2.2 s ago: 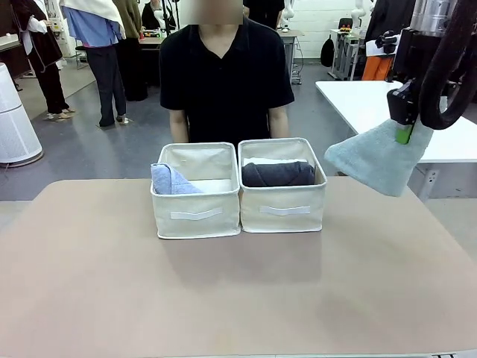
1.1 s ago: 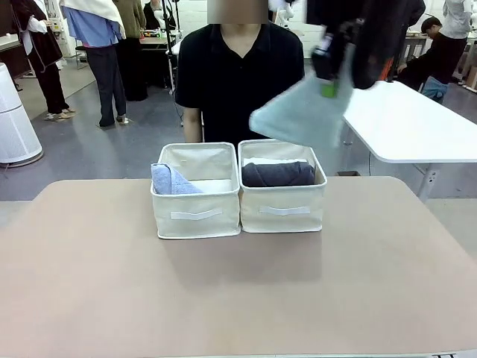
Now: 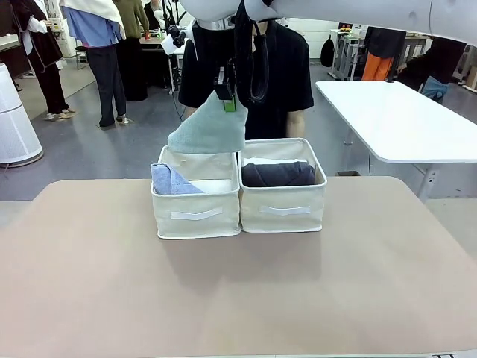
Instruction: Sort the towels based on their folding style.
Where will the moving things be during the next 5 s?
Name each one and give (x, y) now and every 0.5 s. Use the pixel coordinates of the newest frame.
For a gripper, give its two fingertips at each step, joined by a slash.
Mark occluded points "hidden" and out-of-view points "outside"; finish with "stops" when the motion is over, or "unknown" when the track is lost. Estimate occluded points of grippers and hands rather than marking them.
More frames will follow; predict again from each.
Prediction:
pale green triangular folded towel: (213, 128) (214, 129) (210, 131) (207, 145) (206, 155) (206, 162) (207, 168) (208, 171) (210, 174) (213, 177) (214, 177)
robot's right gripper: (233, 104)/(231, 110) (233, 105)/(231, 111) (229, 107)/(227, 112) (222, 123)/(221, 128) (218, 138)/(218, 143) (218, 145)/(218, 150) (216, 150)/(216, 155) (218, 154)/(218, 159) (218, 162)/(218, 166) (221, 172)/(221, 176) (221, 173)/(221, 177)

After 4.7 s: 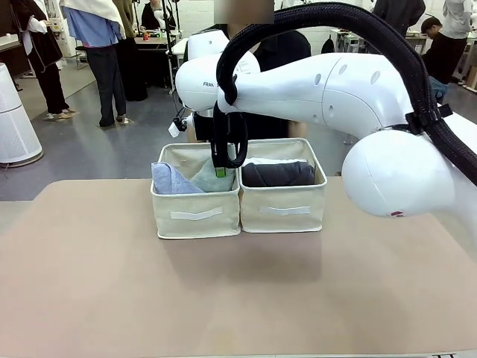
robot's right gripper: (221, 173)/(221, 177) (221, 173)/(221, 177) (221, 166)/(220, 179) (221, 166)/(220, 179) (222, 162)/(220, 178) (220, 157)/(218, 173) (211, 139)/(210, 156) (213, 134)/(211, 153) (253, 87)/(241, 108) (329, 109)/(308, 124) (339, 111)/(317, 126)

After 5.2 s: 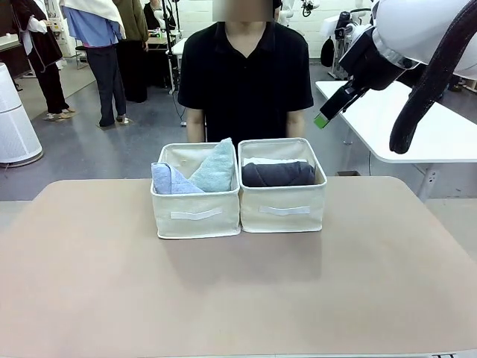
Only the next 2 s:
robot's right gripper: (340, 110)/(318, 125) (374, 90)/(371, 102) outside outside outside

